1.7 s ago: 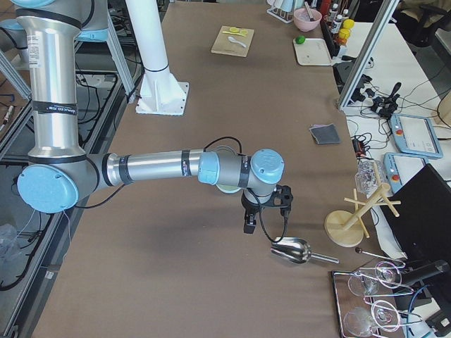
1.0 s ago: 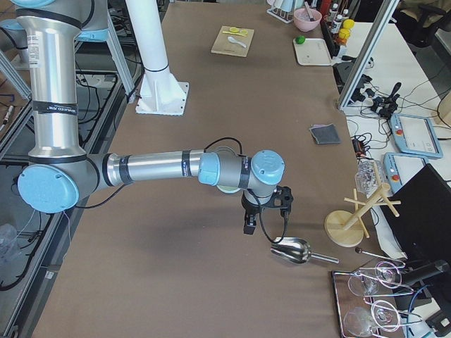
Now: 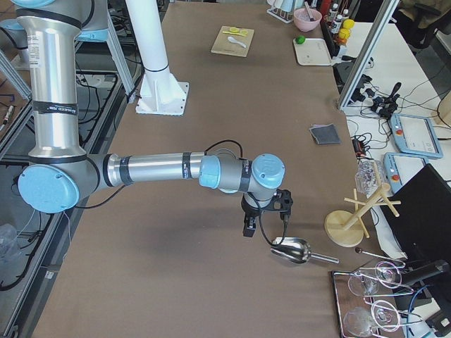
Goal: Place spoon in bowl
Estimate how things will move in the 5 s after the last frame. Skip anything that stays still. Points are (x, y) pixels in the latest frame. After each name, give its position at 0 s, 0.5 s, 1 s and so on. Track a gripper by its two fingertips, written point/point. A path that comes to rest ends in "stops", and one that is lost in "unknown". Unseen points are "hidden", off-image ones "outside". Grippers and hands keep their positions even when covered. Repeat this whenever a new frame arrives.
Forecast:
robot's right gripper: (248, 207)/(246, 231) (248, 207)/(246, 231) (248, 207)/(246, 231) (250, 204)/(248, 229) (260, 191)/(263, 215) (261, 172)/(267, 191) (251, 169)/(257, 188) (236, 178)/(240, 197) (232, 179)/(235, 198) (230, 183)/(233, 198) (232, 183)/(232, 184)

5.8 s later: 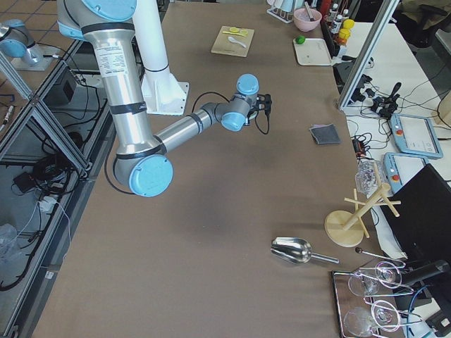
robot's left gripper: outside outside outside outside outside outside (266, 1)/(262, 5) (256, 13)/(250, 18) (249, 30)/(243, 36) (246, 37)/(240, 43) (246, 39)/(240, 44)
robot's right gripper: (246, 119)/(246, 120) (250, 99)/(250, 100) (251, 97)/(251, 97) (249, 97)/(249, 97) (250, 100)/(250, 100) (253, 96)/(253, 104) (266, 87)/(265, 102) (273, 93)/(273, 109) (274, 98)/(273, 113) (279, 103)/(278, 119) (280, 107)/(280, 124)

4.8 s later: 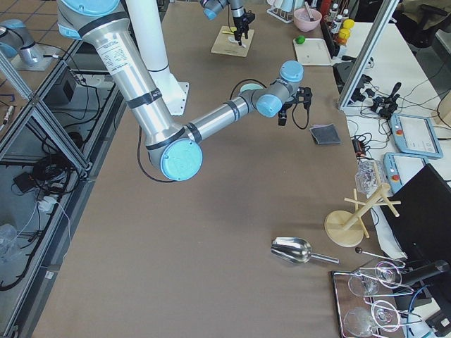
white spoon: (236, 42) (236, 42) (236, 41) (235, 40) (234, 38) (236, 38) (245, 43) (251, 56) (255, 70) (255, 83) (256, 88)
robot's left gripper: (246, 38)/(240, 44) (245, 40)/(241, 44) (244, 40)/(240, 44) (243, 41)/(239, 45) (241, 42)/(240, 43) (238, 37)/(237, 38) (251, 43)/(250, 43) (262, 53)/(262, 53) (261, 70)/(261, 72) (260, 83)/(260, 84) (260, 86)/(260, 87)
robot's right gripper: (280, 107)/(280, 124) (280, 106)/(280, 123) (280, 106)/(280, 123) (280, 106)/(280, 123) (280, 105)/(280, 122) (279, 104)/(279, 121) (279, 105)/(279, 122) (277, 108)/(280, 126) (278, 118)/(282, 135) stops

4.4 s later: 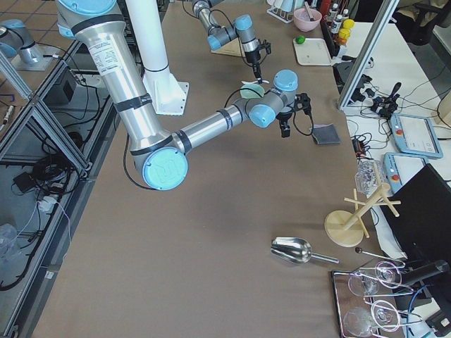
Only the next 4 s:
white spoon: (254, 82) (256, 87) (257, 91) stops
robot's left gripper: (260, 81)/(260, 83) (260, 86)/(260, 87) (261, 75)/(261, 81) (266, 47)/(264, 55) (270, 30)/(268, 38) (273, 16)/(272, 23) outside/(268, 0) outside outside
robot's right gripper: (279, 119)/(284, 136) (280, 119)/(284, 136) (280, 122)/(284, 139) (286, 136)/(292, 154) (284, 166)/(288, 186) (271, 196)/(273, 218) (265, 204)/(267, 228) (263, 205)/(265, 228) (260, 202)/(261, 226)

